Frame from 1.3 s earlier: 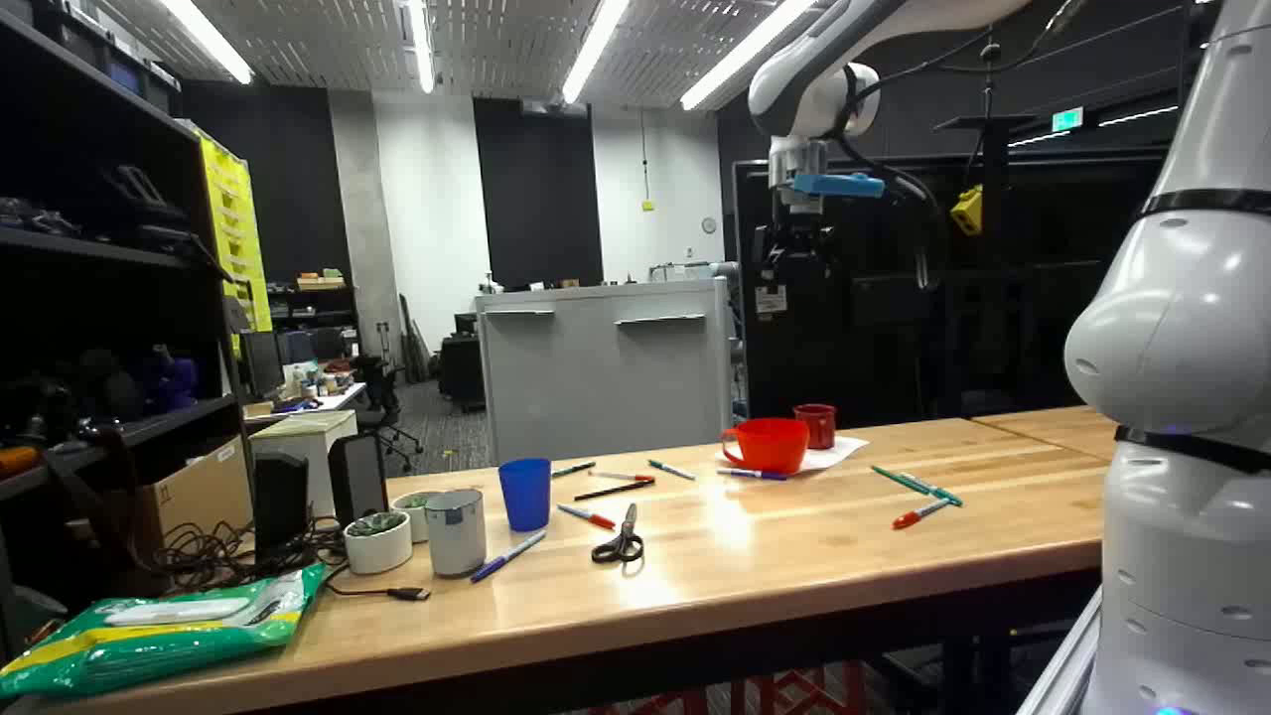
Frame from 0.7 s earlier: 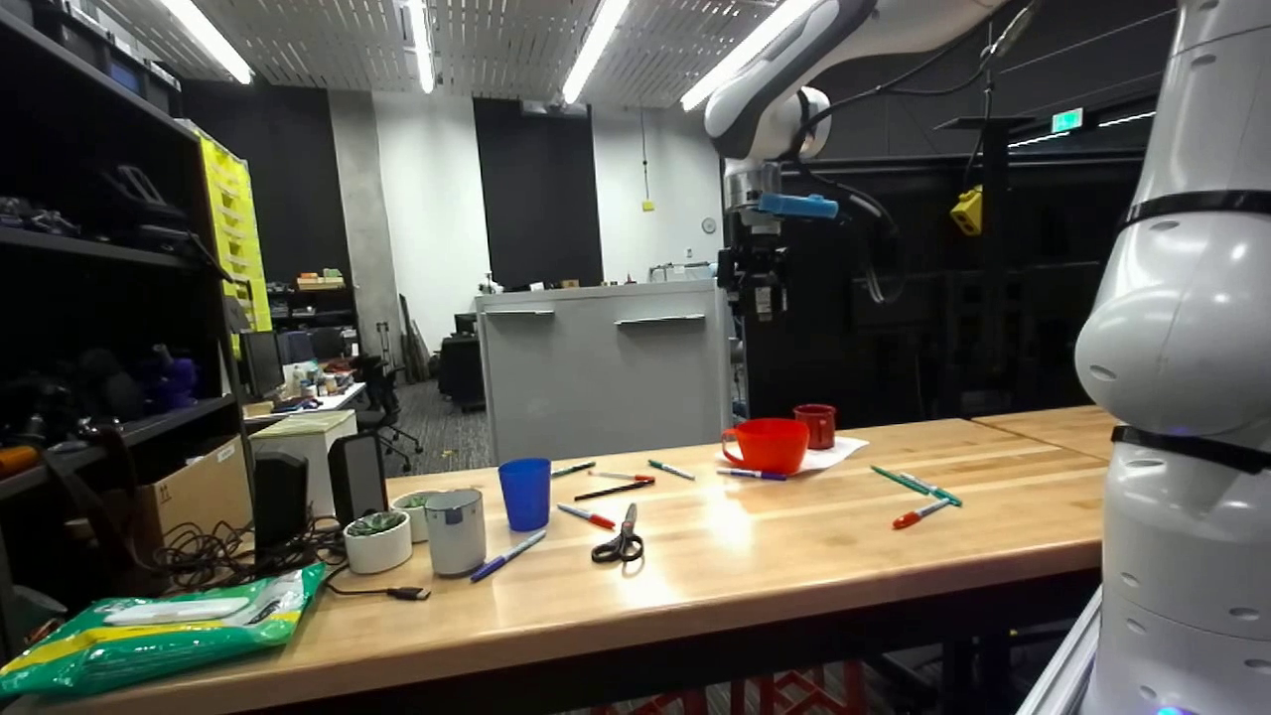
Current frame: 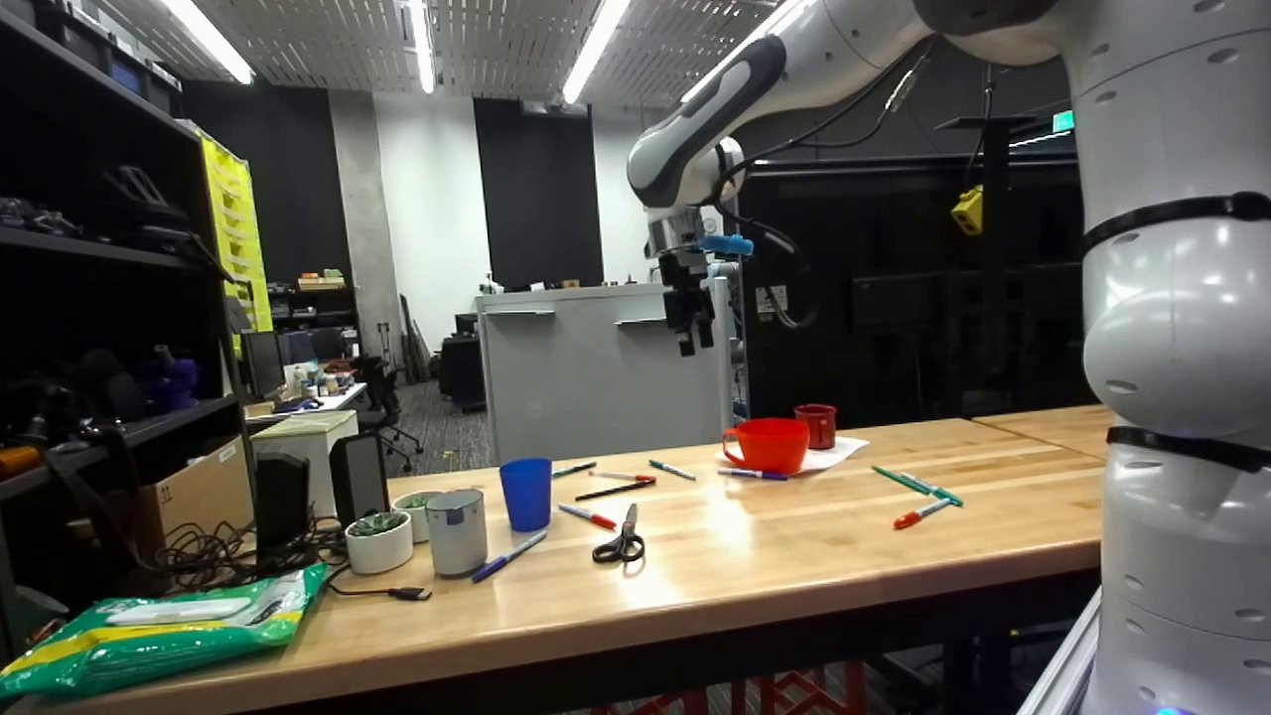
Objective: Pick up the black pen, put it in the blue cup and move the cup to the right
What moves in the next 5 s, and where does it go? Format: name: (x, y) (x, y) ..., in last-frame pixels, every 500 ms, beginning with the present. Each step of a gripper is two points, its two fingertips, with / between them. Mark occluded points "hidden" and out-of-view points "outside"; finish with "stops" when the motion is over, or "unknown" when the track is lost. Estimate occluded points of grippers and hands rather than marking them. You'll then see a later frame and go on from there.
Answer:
gripper: (708, 349)/(690, 357) (706, 348)/(689, 357) (653, 387)/(649, 400) (598, 418)/(610, 430) (578, 435)/(597, 444) (579, 450)/(599, 458) (578, 463)/(599, 471) (578, 473)/(597, 483) (579, 480)/(596, 493) stops

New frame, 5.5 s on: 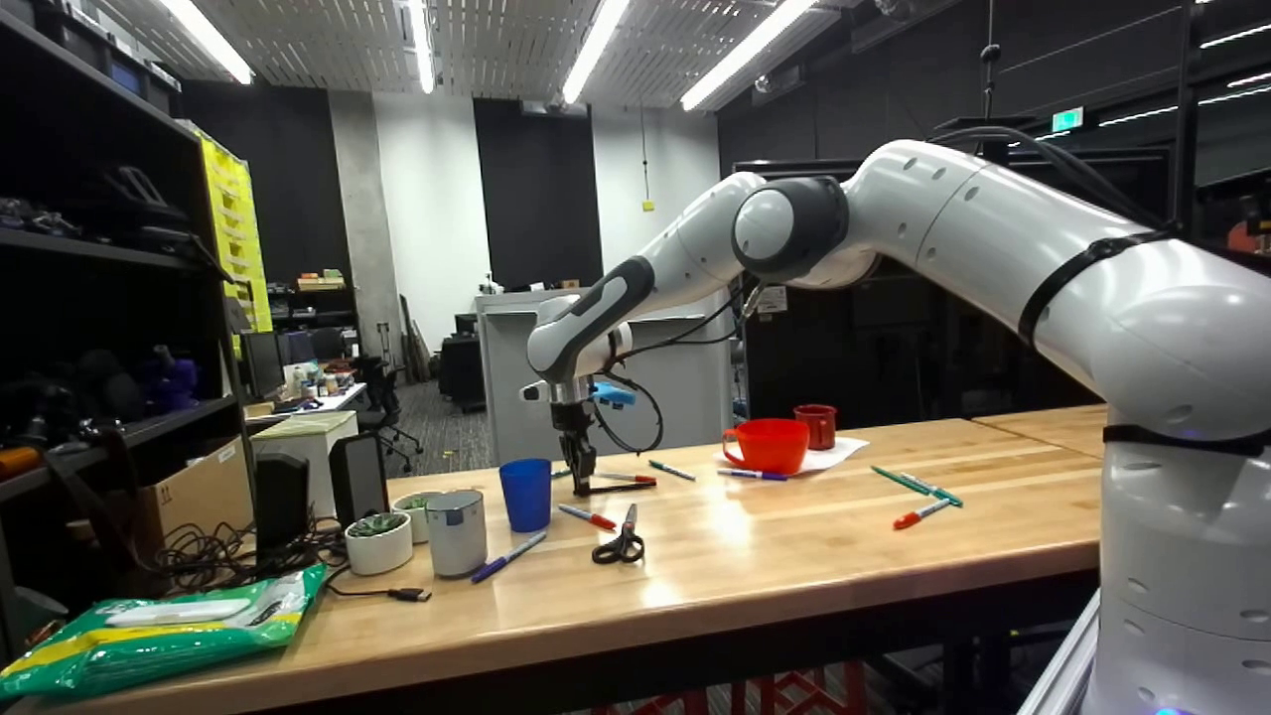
black pen: (614, 489) (611, 484) (601, 471) (587, 447) (578, 395) (552, 386) (527, 377) (516, 383) (516, 399) (516, 416) (516, 430)
gripper: (582, 490)/(586, 493) (582, 491)/(584, 492) (574, 490)/(575, 492) (560, 453)/(561, 454) (547, 401)/(549, 402) (509, 377)/(510, 378) (481, 357)/(483, 357) (482, 350)/(485, 350) (490, 366)/(493, 366) (491, 385)/(493, 385) (487, 402)/(489, 401)

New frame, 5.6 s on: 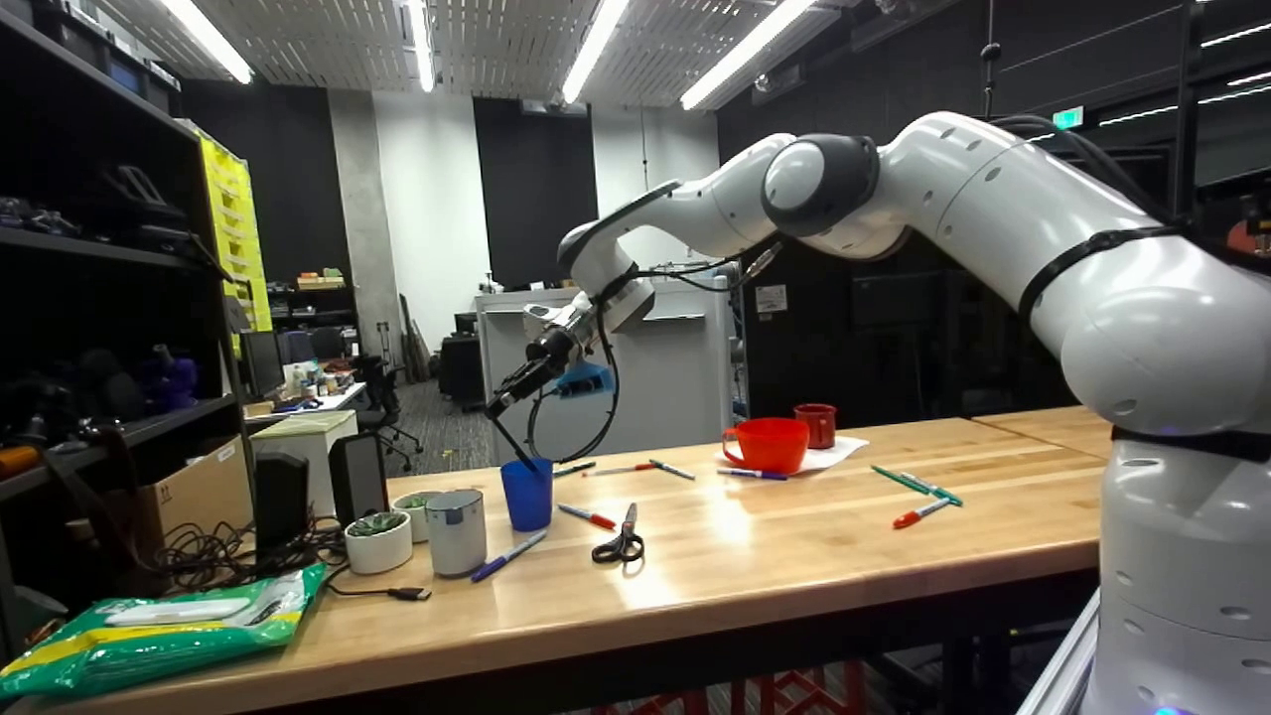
black pen: (514, 445) (515, 454) (516, 463) (517, 471) (519, 474) stops
gripper: (486, 416)/(489, 415) (488, 426)/(491, 426) (488, 438)/(491, 437) (489, 441)/(491, 440) (490, 442)/(493, 442) (496, 447)/(498, 446) (493, 449)/(502, 446) (485, 442)/(509, 437) (482, 438)/(512, 435) (476, 432)/(507, 435) (477, 433)/(508, 445)

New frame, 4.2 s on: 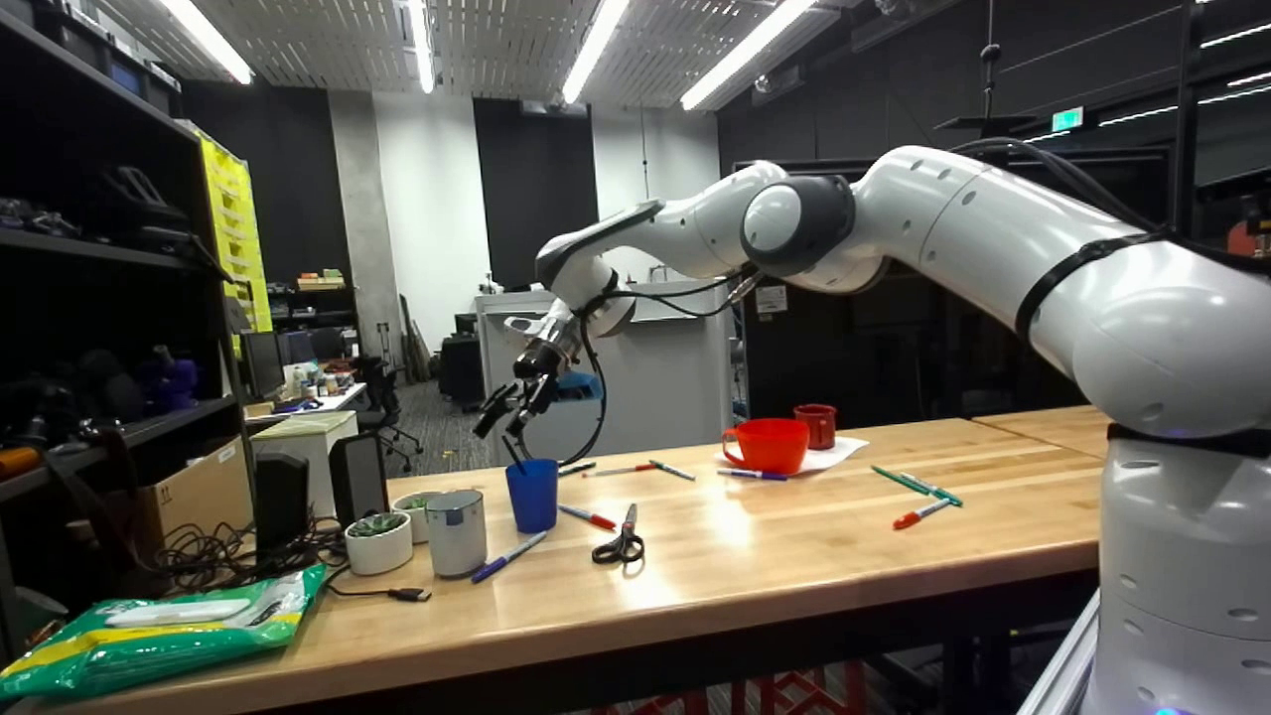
gripper: (480, 436)/(510, 435) (476, 433)/(507, 439) (481, 434)/(511, 449) (505, 439)/(534, 451) (518, 441)/(547, 448) (521, 453)/(550, 459) (522, 463)/(551, 469) (521, 463)/(550, 468) (517, 460)/(546, 466) (508, 466)/(537, 473) (513, 479)/(532, 484)

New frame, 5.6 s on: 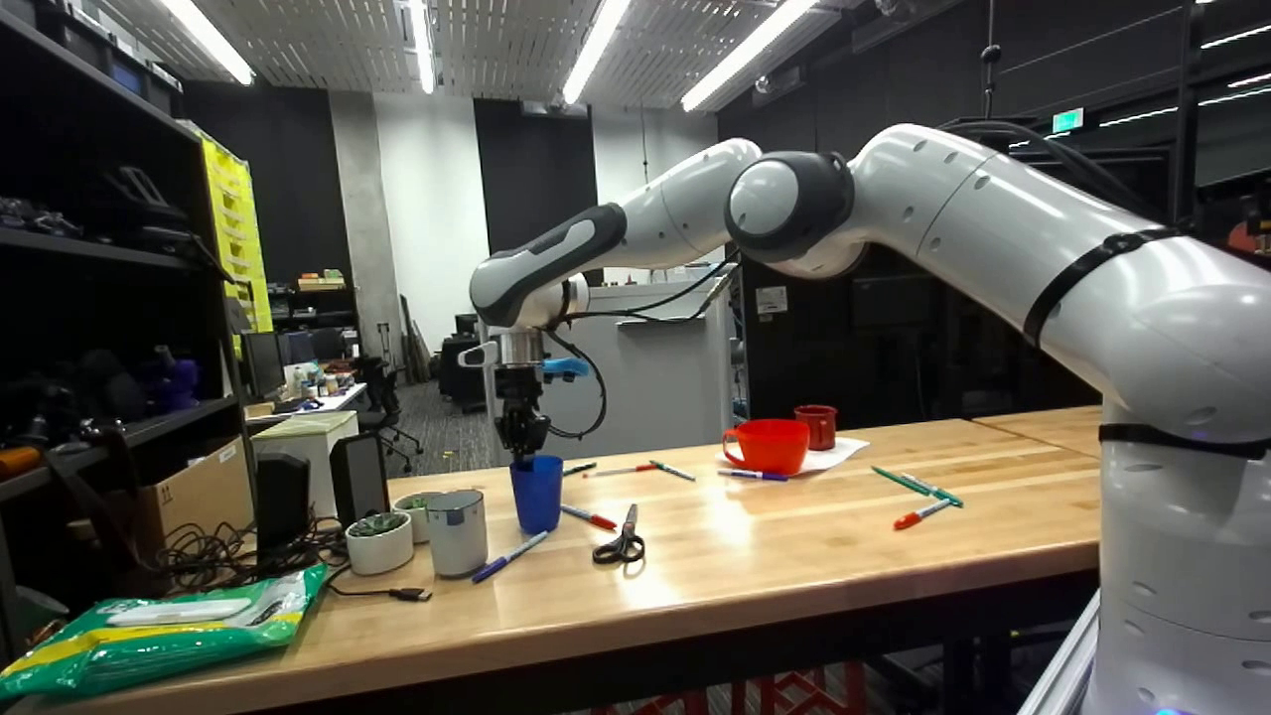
black pen: (528, 483) (546, 450) (579, 410) (616, 401) (628, 420) (647, 433) (677, 440) (696, 452) (708, 461) stops
blue plastic cup: (536, 493) (552, 460) (585, 420) (624, 413) (633, 434) (651, 447) (682, 454) (701, 468) (715, 477) stops
gripper: (524, 475)/(528, 476) (539, 447)/(542, 447) (575, 405)/(578, 405) (618, 399)/(620, 399) (630, 420)/(630, 421) (650, 432)/(650, 434) (681, 437)/(681, 438) (713, 456)/(713, 459) (721, 458)/(721, 462) (721, 454)/(721, 467) (716, 445)/(718, 462)

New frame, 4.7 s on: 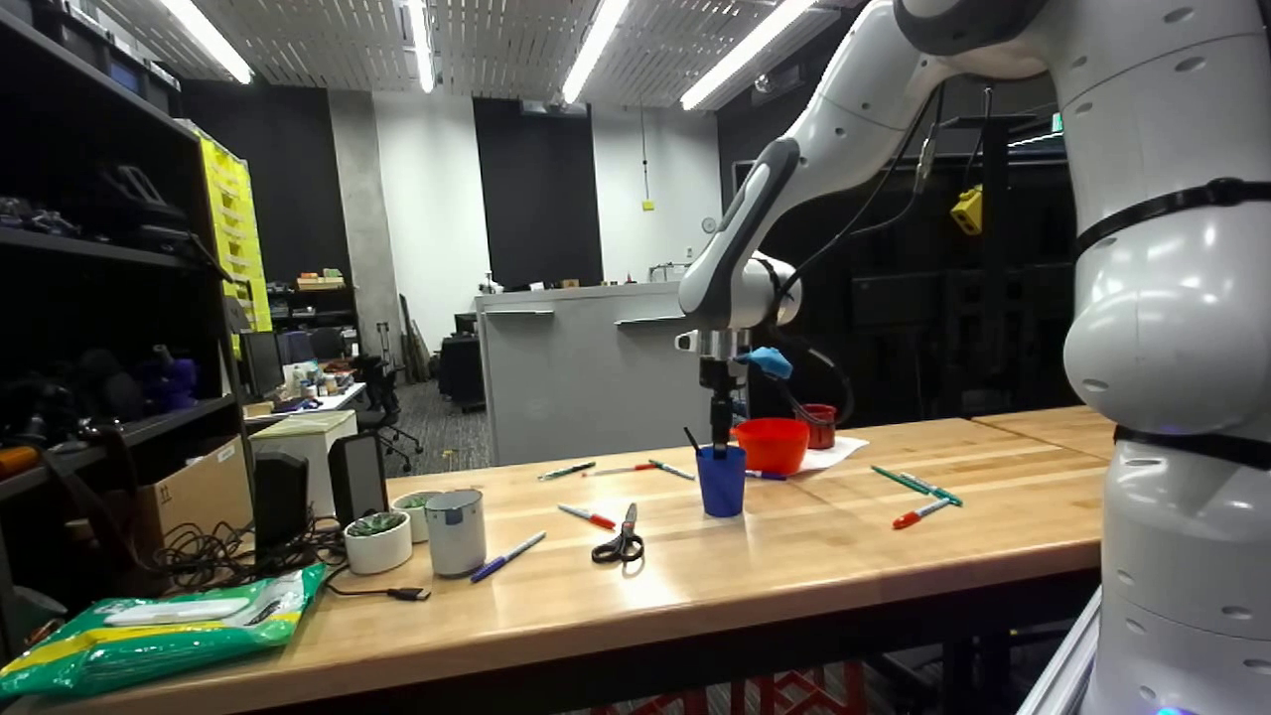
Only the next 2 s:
gripper: (720, 450)/(720, 466) (713, 440)/(716, 457) (695, 414)/(702, 430) (662, 392)/(682, 402) (638, 386)/(674, 390)

